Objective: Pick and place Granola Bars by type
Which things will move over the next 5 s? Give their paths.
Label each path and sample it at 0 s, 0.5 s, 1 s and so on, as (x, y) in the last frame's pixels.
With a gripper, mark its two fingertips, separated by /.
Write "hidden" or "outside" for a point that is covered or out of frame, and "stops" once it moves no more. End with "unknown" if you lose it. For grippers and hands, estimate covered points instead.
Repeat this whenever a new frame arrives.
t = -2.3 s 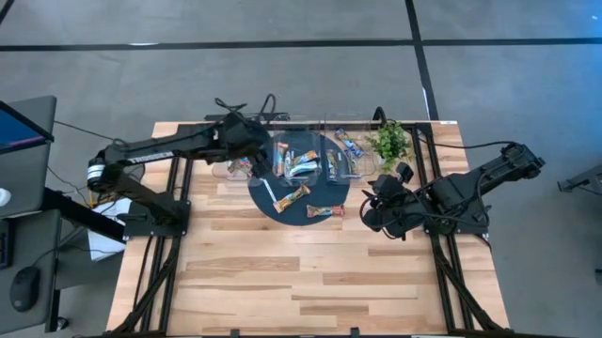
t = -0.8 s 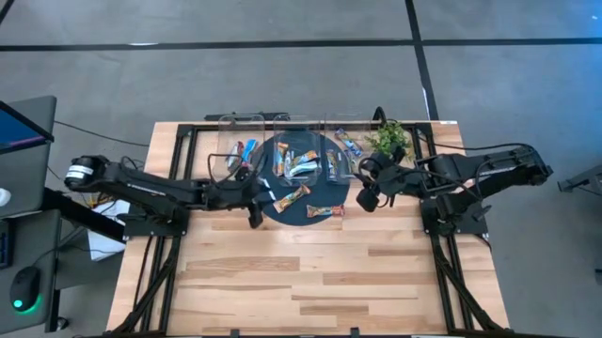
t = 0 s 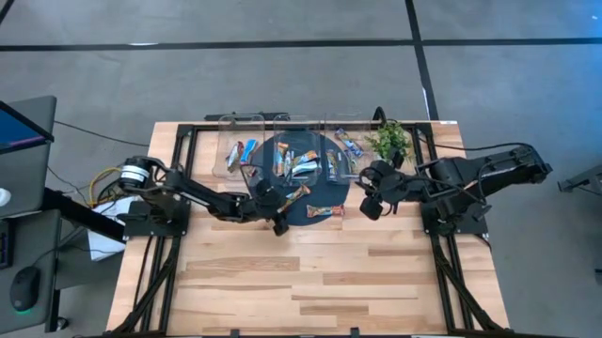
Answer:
orange granola bar: (292, 198) (292, 198) (290, 198) (288, 200) (292, 205) (311, 214) (301, 177) (294, 148) stops
robot's left gripper: (290, 199)/(293, 208) (283, 198)/(287, 206) (282, 201)/(286, 210) (279, 202)/(283, 210) (282, 211)/(282, 212) (301, 219)/(301, 219) (300, 167)/(300, 167) (282, 151)/(285, 155) (290, 152)/(294, 162) (265, 165)/(267, 177) (247, 173)/(251, 185)
robot's right gripper: (356, 183)/(360, 175) (355, 183)/(359, 175) (355, 182)/(358, 175) (354, 182)/(358, 175) (352, 184)/(356, 176) (352, 184)/(356, 176) (352, 184)/(356, 176) (348, 186)/(352, 179) (330, 220)/(331, 212) (328, 219)/(328, 212) (327, 216)/(327, 209)

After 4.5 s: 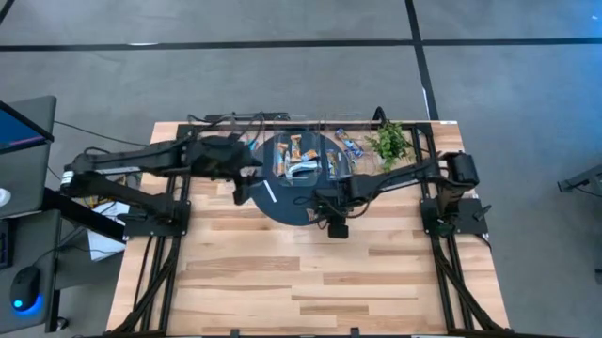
red granola bar: (325, 211) (325, 211) (325, 211) (325, 211) (325, 211) (325, 211) (324, 213) (312, 210) (281, 207) (254, 211) (248, 228)
robot's left gripper: (265, 165)/(267, 177) (247, 173)/(251, 185) (244, 177)/(248, 189) (242, 177)/(246, 189) (242, 175)/(245, 187) (242, 175)/(245, 187) (241, 173)/(245, 185) (241, 173)/(245, 185) (241, 173)/(245, 184) (230, 176)/(235, 188) (214, 177)/(220, 188)
robot's right gripper: (328, 219)/(328, 212) (327, 216)/(327, 209) (327, 213)/(327, 206) (329, 211)/(328, 204) (325, 210)/(325, 203) (326, 216)/(327, 209) (322, 218)/(322, 213) (316, 214)/(316, 214) (275, 204)/(275, 204) (247, 215)/(247, 215) (250, 220)/(250, 211)

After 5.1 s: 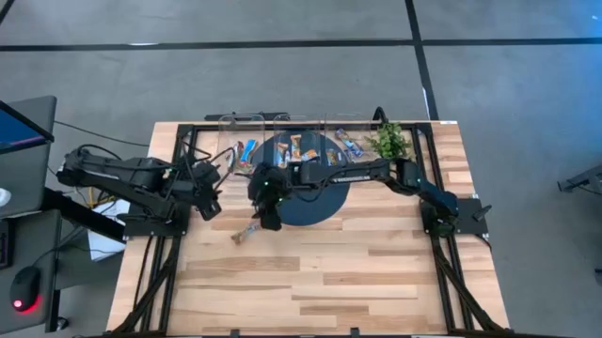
red granola bar: (247, 232) (248, 230) (248, 228) (248, 228) (249, 226) (252, 223) (253, 216) (251, 184) (247, 159) (244, 149) (245, 147)
robot's left gripper: (215, 179)/(221, 190) (234, 203)/(238, 214) (248, 217)/(247, 228) (254, 221)/(249, 231) (253, 221)/(247, 231) (245, 225)/(244, 230) (253, 226)/(252, 229) (261, 201)/(261, 204) (234, 147)/(236, 149) (232, 136)/(237, 140) (241, 139)/(248, 146)
robot's right gripper: (252, 219)/(251, 208) (276, 206)/(274, 194) (286, 184)/(284, 171) (320, 161)/(319, 147) (343, 167)/(344, 155) (371, 169)/(373, 159) (373, 179)/(375, 171) (372, 182)/(374, 175) (363, 184)/(365, 177) (361, 186)/(363, 179) (362, 180)/(364, 176)

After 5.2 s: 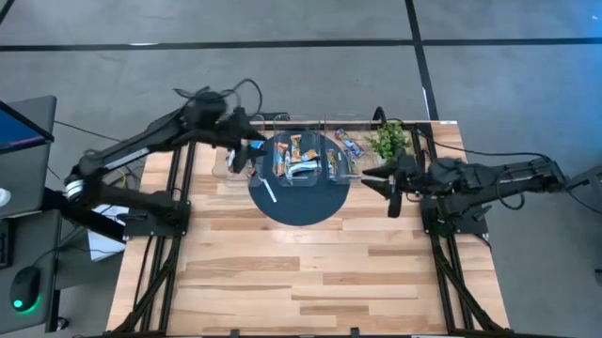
robot's left gripper: (265, 140)/(267, 151) (244, 144)/(245, 157) (228, 159)/(229, 171) (226, 161)/(228, 173) (220, 166)/(221, 177) (229, 177)/(228, 187) (231, 179)/(232, 188) (234, 185)/(233, 194) (234, 185)/(234, 194) (232, 181)/(234, 192) (235, 188)/(236, 200)
robot's right gripper: (361, 179)/(363, 172) (360, 172)/(360, 164) (371, 162)/(371, 154) (387, 182)/(385, 174) (388, 184)/(387, 176) (385, 186)/(384, 180) (383, 191)/(382, 185) (378, 196)/(377, 190) (377, 194)/(376, 188) (376, 191)/(376, 185) (376, 199)/(375, 191)

